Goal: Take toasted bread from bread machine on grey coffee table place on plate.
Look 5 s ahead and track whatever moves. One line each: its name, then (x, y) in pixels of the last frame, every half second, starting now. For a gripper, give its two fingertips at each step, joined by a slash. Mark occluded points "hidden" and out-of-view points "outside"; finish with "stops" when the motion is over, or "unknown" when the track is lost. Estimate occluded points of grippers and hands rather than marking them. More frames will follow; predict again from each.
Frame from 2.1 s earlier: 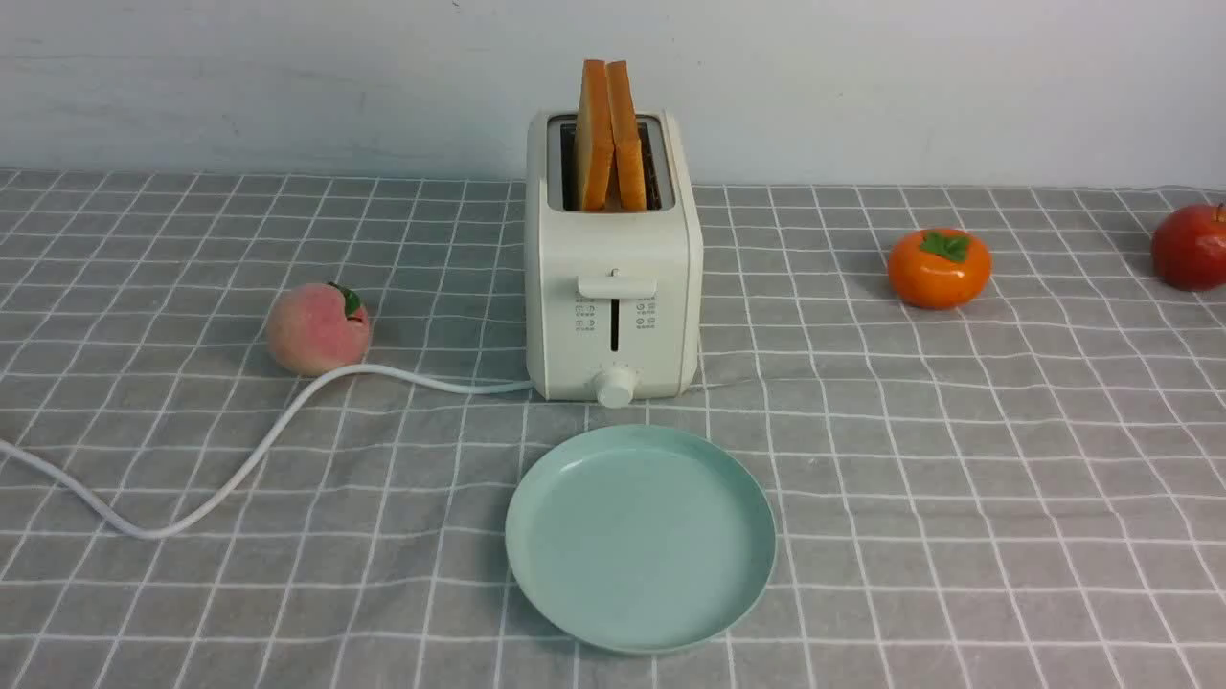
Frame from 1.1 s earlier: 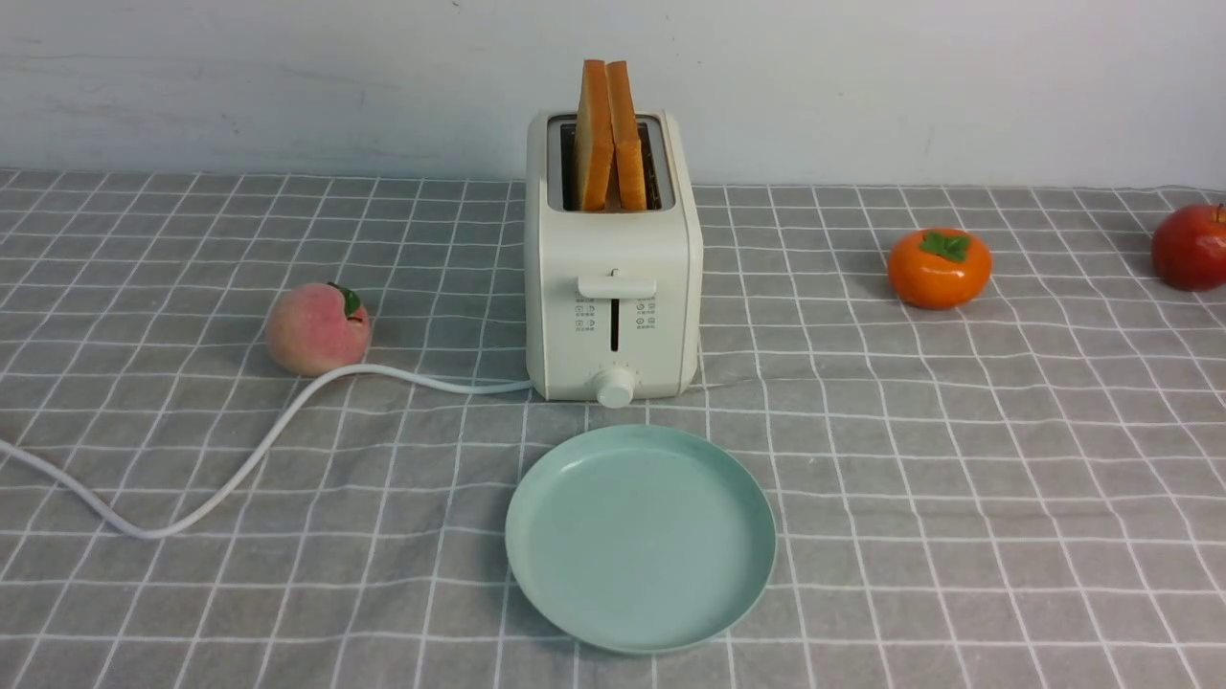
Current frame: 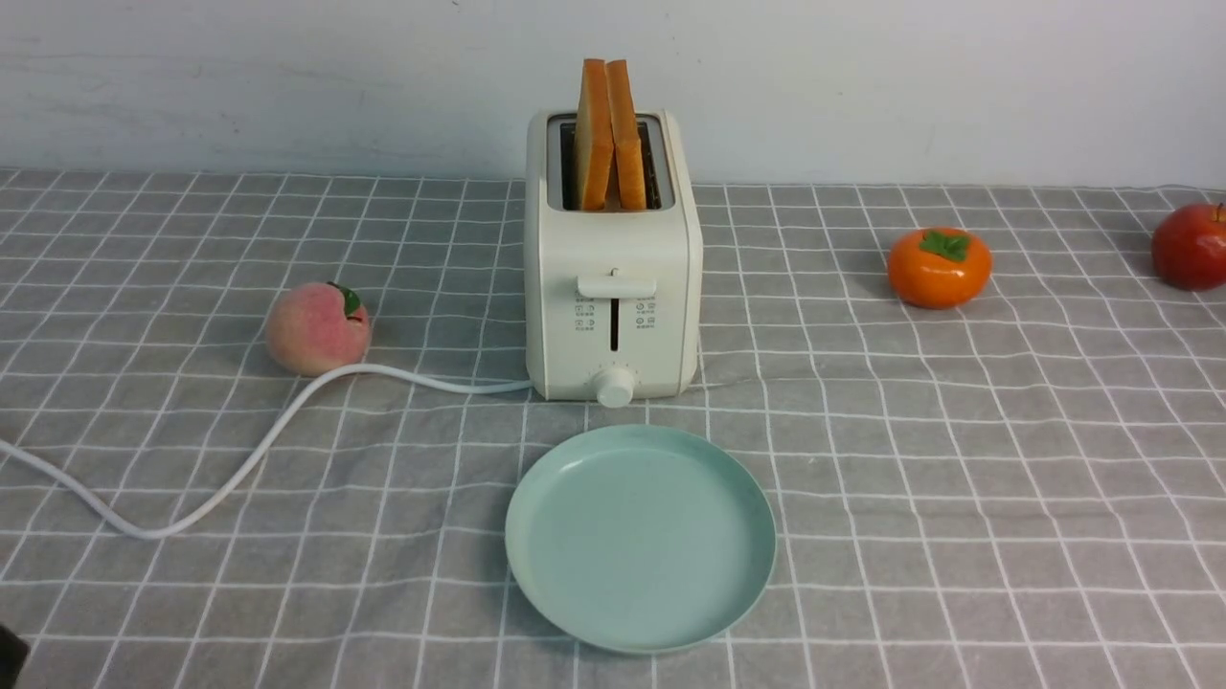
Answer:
toasted bread slice: (594, 142) (594, 142) (594, 142) (594, 142) (594, 141) (596, 141) (597, 140) (594, 105) (584, 17) (617, 136) (646, 394)
robot's left gripper: outside/(10, 666) outside (98, 453)/(98, 453) (343, 339)/(343, 339) (546, 137)/(550, 137) (557, 174)/(612, 181) (596, 178)/(651, 194) (599, 167)/(610, 171) outside (494, 275)/(507, 271) (615, 469)/(625, 464)
robot's right gripper: outside outside outside (1175, 440)/(1176, 440) (1170, 411)/(1172, 411) stops

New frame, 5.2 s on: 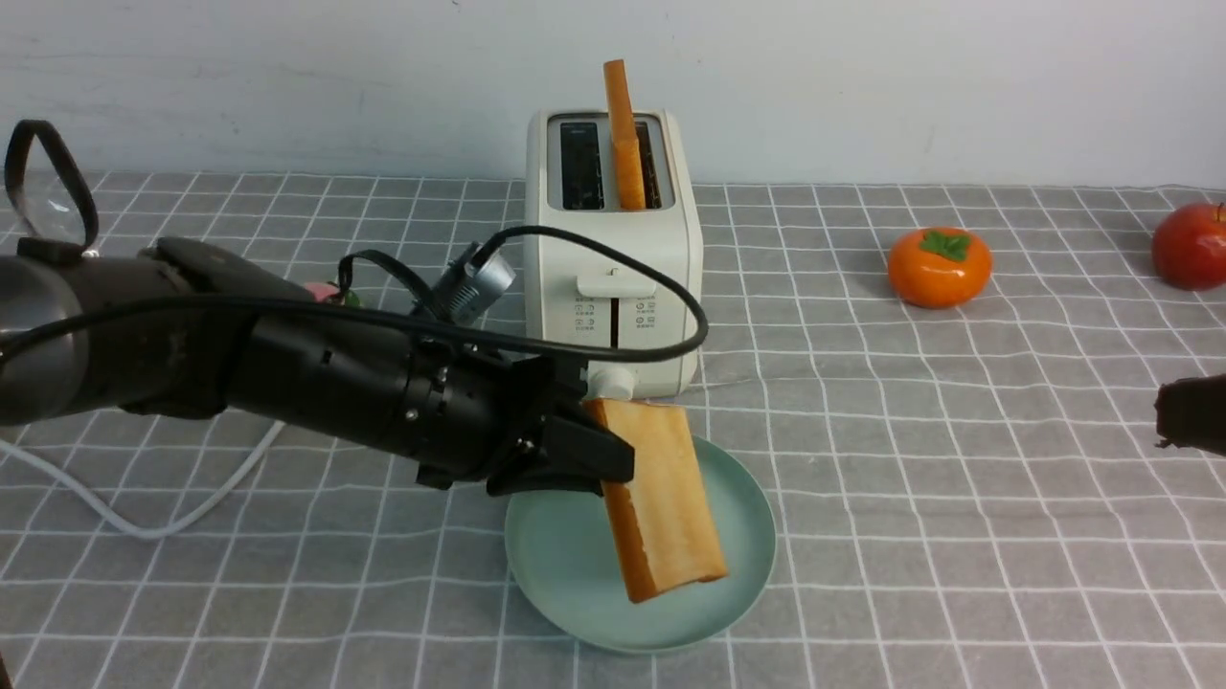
toasted bread slice: (657, 498) (599, 539) (588, 549) (588, 549) (588, 549) (588, 549) (588, 549) (588, 549) (588, 549) (588, 549) (575, 544)
toasted bread slice: (625, 140) (625, 140) (625, 140) (625, 140) (625, 140) (625, 140) (624, 137) (623, 135) (724, 126) (803, 180) (655, 478)
robot's left gripper: (622, 473)/(632, 467) (497, 551)/(546, 540) (357, 429)/(359, 429) (147, 542)/(147, 542) (113, 583)/(113, 583) (110, 575)/(110, 575) (144, 550)/(144, 550) (122, 569)/(122, 569) (107, 566)/(107, 566) (111, 537)/(111, 537) (99, 533)/(99, 533)
robot's right gripper: (1164, 410)/(1172, 410) (1167, 394)/(1177, 395) (1104, 263)/(1115, 264) (711, 122)/(761, 118) (603, 106)/(678, 93) (661, 18)/(661, 18) outside (593, 147)/(634, 141) outside (815, 106)/(832, 110) (674, 428)/(687, 434)

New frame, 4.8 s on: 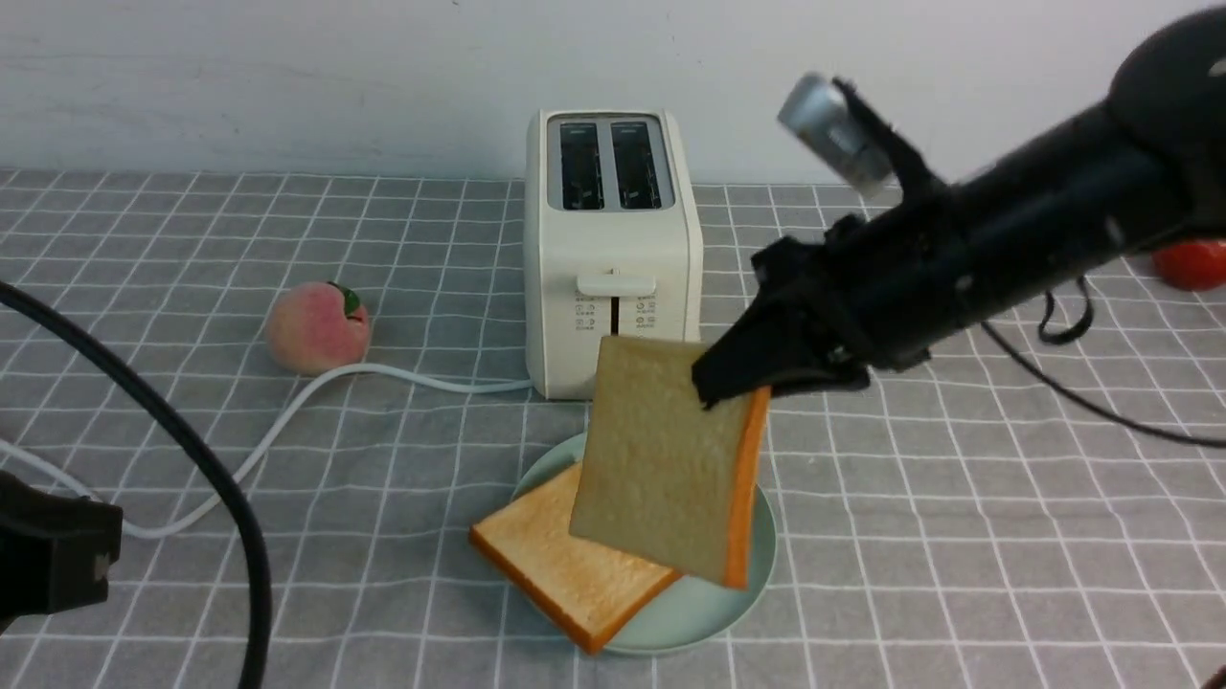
toasted bread slice: (588, 549) (556, 537) stops
toasted bread slice: (669, 461) (635, 503) (633, 518) (638, 527) (644, 536) stops
pale green plate: (640, 538) (614, 536) stops
robot's left gripper: (105, 535)/(105, 535) (98, 532)/(98, 532) (98, 532)/(98, 532) (112, 470)/(112, 470) (137, 425)/(137, 425) (136, 436)/(140, 436) (31, 681)/(36, 681) outside stops
robot's right gripper: (704, 369)/(717, 373) (666, 450)/(689, 461) (790, 358)/(851, 352) outside outside outside outside outside outside outside outside

